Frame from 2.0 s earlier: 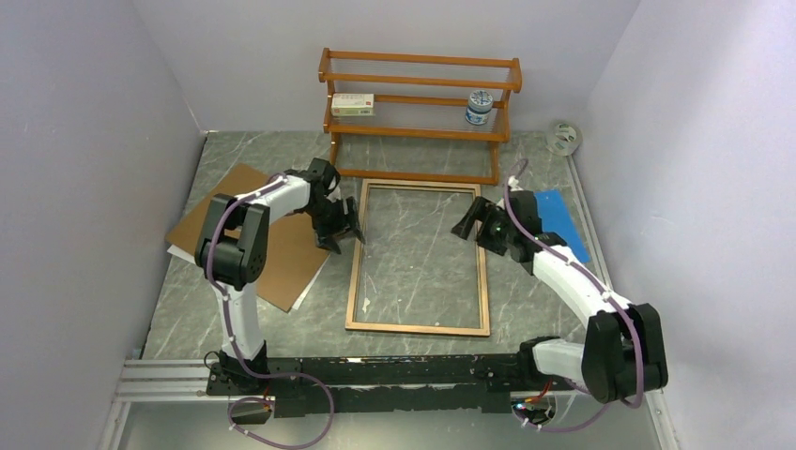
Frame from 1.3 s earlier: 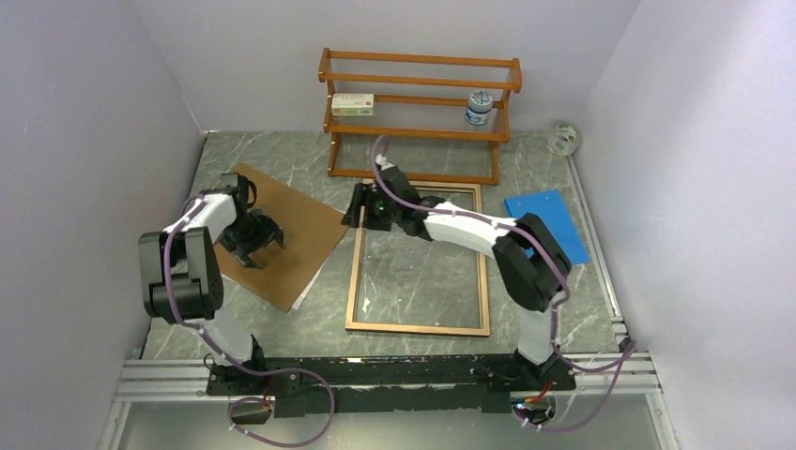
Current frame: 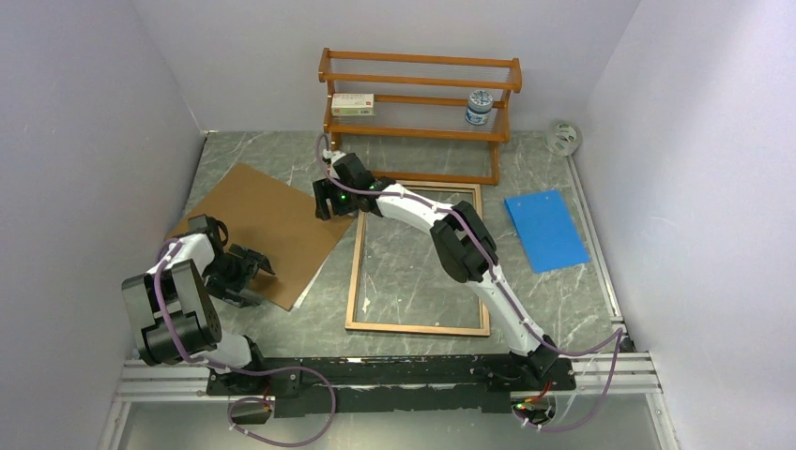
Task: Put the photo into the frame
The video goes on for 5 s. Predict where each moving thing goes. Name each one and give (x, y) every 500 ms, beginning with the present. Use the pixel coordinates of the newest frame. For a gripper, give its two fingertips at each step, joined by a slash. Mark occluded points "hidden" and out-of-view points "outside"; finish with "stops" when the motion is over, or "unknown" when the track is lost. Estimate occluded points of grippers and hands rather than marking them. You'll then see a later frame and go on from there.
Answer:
brown backing board: (261, 231) (262, 230) (262, 230) (265, 227) (274, 221) (285, 219) (293, 221) (297, 223) (297, 223) (297, 223) (288, 216)
robot's left gripper: (257, 303)/(272, 274) (257, 303)/(272, 274) (263, 295)/(275, 271) (268, 292)/(278, 272) (278, 283)/(286, 263) (297, 280)/(306, 260) (285, 278)/(301, 252) (280, 278)/(295, 257) (282, 280)/(295, 263) (280, 285)/(297, 262) (277, 287)/(297, 262)
robot's right gripper: (319, 216)/(339, 209) (321, 214)/(344, 205) (323, 216)/(341, 209) (326, 209)/(341, 205) (325, 186)/(340, 181) (352, 196)/(367, 193) (358, 193)/(379, 192) (348, 229)/(366, 234) (341, 244)/(354, 250) (326, 262)/(346, 270) (322, 251)/(338, 255)

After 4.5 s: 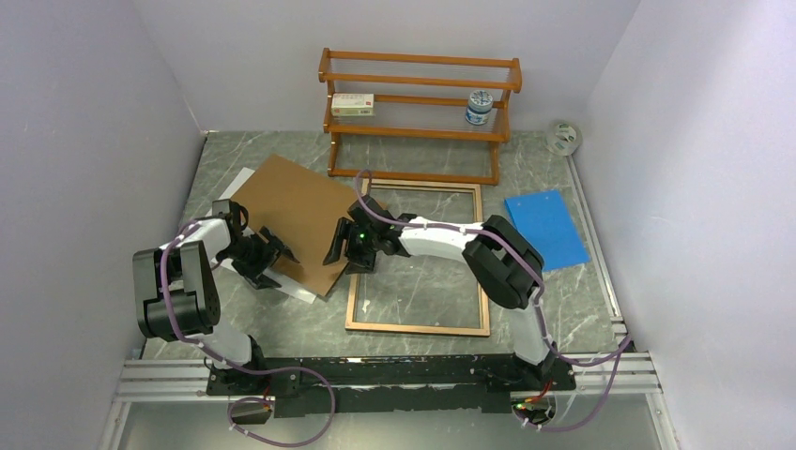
brown backing board: (297, 223) (288, 216) (281, 211) (281, 211) (281, 211) (281, 211) (281, 211) (281, 218) stops
white-backed photo sheet: (275, 232) (275, 232) (275, 232) (275, 232) (275, 232) (274, 232) (274, 232) (276, 244) (277, 254) stops
robot's left gripper: (280, 285)/(297, 262) (277, 287)/(297, 262) (276, 289)/(296, 264) (274, 285)/(292, 263) (261, 289)/(280, 268) (255, 277)/(270, 260) (259, 275)/(273, 257) (263, 277)/(278, 258) (266, 288)/(279, 272) (267, 293)/(273, 283) (270, 297)/(276, 290)
robot's right gripper: (326, 262)/(346, 270) (322, 251)/(338, 255) (318, 251)/(327, 251) (335, 246)/(345, 248) (320, 280)/(332, 275) (298, 292)/(307, 283) (298, 301)/(308, 291) (305, 324)/(313, 311) (317, 291)/(335, 284) (326, 285)/(345, 286) (314, 306)/(331, 312)

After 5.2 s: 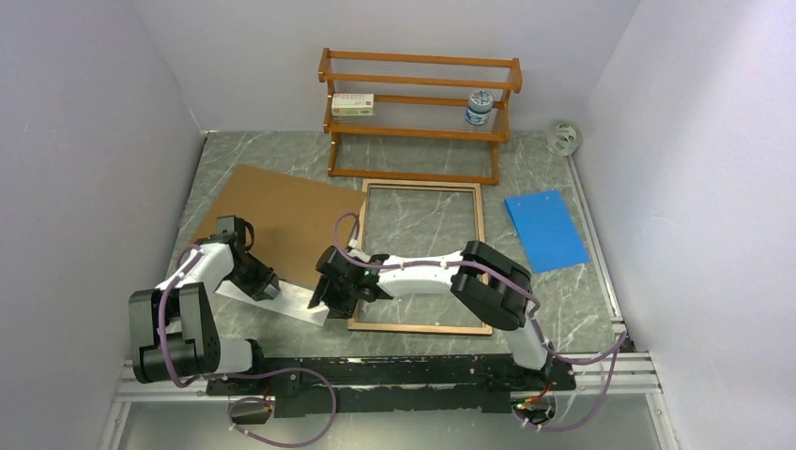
white-backed photo sheet: (277, 254) (277, 252) (277, 250) (278, 248) (279, 247) (279, 247) (280, 249) (318, 259) (369, 248) (407, 224) (427, 205)
robot's left gripper: (271, 297)/(278, 289) (273, 295)/(279, 288) (274, 295)/(280, 287) (276, 291)/(282, 284) (276, 291)/(283, 284) (275, 291)/(282, 284) (253, 253)/(264, 240) (256, 259)/(275, 241) (272, 259)/(294, 236) (310, 235)/(331, 228) (372, 199)/(391, 224)
robot's right gripper: (312, 305)/(329, 313) (310, 296)/(327, 307) (299, 286)/(319, 299) (305, 275)/(329, 290) (312, 276)/(331, 286) (325, 295)/(325, 296) (318, 290)/(318, 290) (365, 282)/(365, 282) (433, 247)/(433, 247) (455, 210)/(455, 210) (451, 185)/(451, 185)

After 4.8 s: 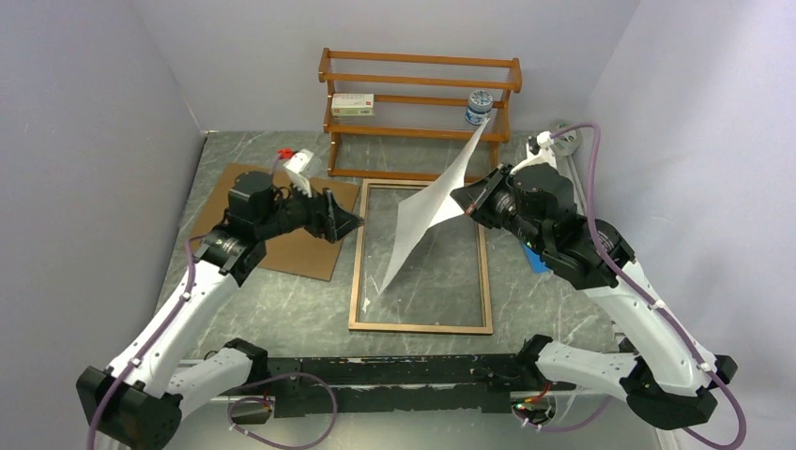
white-backed photo sheet: (427, 209) (428, 199) (431, 190) (439, 176) (437, 158) (419, 213) (422, 249) (425, 250) (423, 248) (423, 247) (413, 251)
robot's left gripper: (342, 207)/(363, 219) (400, 194)/(420, 224) (391, 185)/(415, 210) (350, 219)/(384, 224) (339, 220)/(367, 207) (333, 232)/(357, 213) (351, 293)/(372, 269) (392, 293)/(403, 261) (409, 299)/(418, 265) (417, 299)/(424, 269) (411, 274)/(411, 274)
robot's right gripper: (456, 192)/(456, 192) (447, 173)/(447, 173) (448, 166)/(448, 166) (458, 132)/(459, 133) (453, 94)/(453, 94) (457, 210)/(457, 210) (480, 251)/(480, 252) (479, 252)/(479, 252) (476, 251)/(476, 251) (475, 248)/(475, 248) (481, 256)/(482, 263)

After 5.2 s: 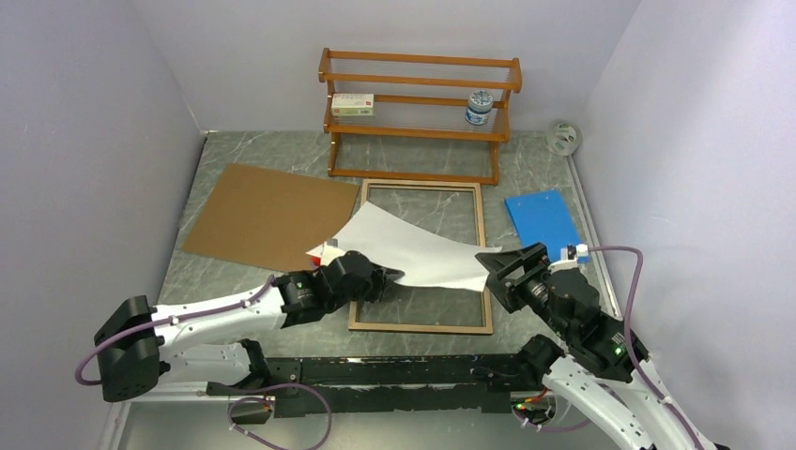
white-backed photo sheet: (405, 254) (411, 256) (424, 249) (415, 249) (421, 251) (422, 256) (418, 250) (420, 251) stops
robot's left gripper: (401, 272)/(401, 272) (394, 239)/(394, 239) (419, 236)/(419, 236) (385, 245)/(385, 245) (384, 243)/(387, 242) (375, 249)/(382, 245) (378, 237)/(378, 237) (380, 237)/(380, 237) (384, 240)/(384, 240) (371, 247)/(387, 239) (348, 241)/(372, 235)
robot's right gripper: (479, 254)/(486, 276) (484, 240)/(504, 254) (472, 235)/(498, 247) (466, 239)/(491, 251) (468, 243)/(493, 254) (467, 249)/(491, 261) stops

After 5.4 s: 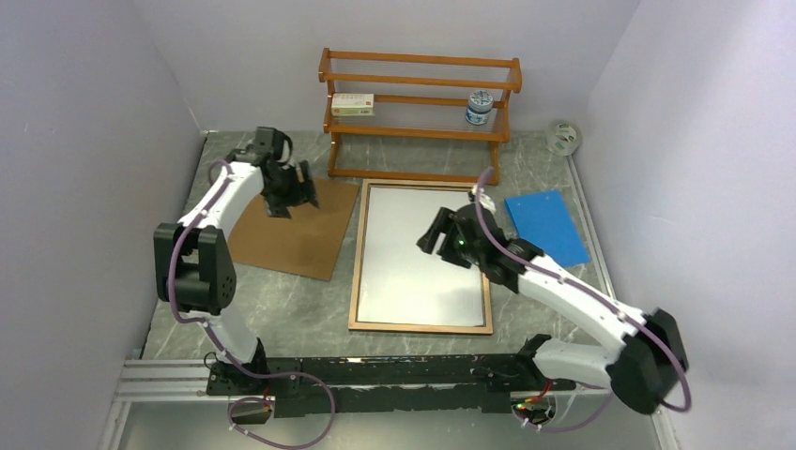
brown backing board: (274, 220) (274, 220) (274, 220) (273, 221) (261, 242) (255, 264) (255, 264) (255, 264) (255, 263) (257, 262) (262, 259)
robot's left gripper: (292, 216)/(318, 206) (257, 200)/(280, 184) (289, 166)/(298, 156) (301, 171)/(310, 162) (294, 195)/(304, 189) (278, 219)/(299, 205) (233, 292)/(251, 264) (232, 322)/(245, 291) (234, 324)/(245, 292) (241, 321)/(253, 292) (243, 319)/(256, 290)
robot's right gripper: (419, 241)/(443, 251) (350, 211)/(372, 216) (341, 218)/(363, 218) (347, 213)/(369, 211) (352, 213)/(374, 211) (341, 219)/(362, 216) (322, 229)/(344, 224) (317, 236)/(341, 228) (314, 239)/(337, 230) (317, 239)/(332, 234) (320, 233)/(334, 229)

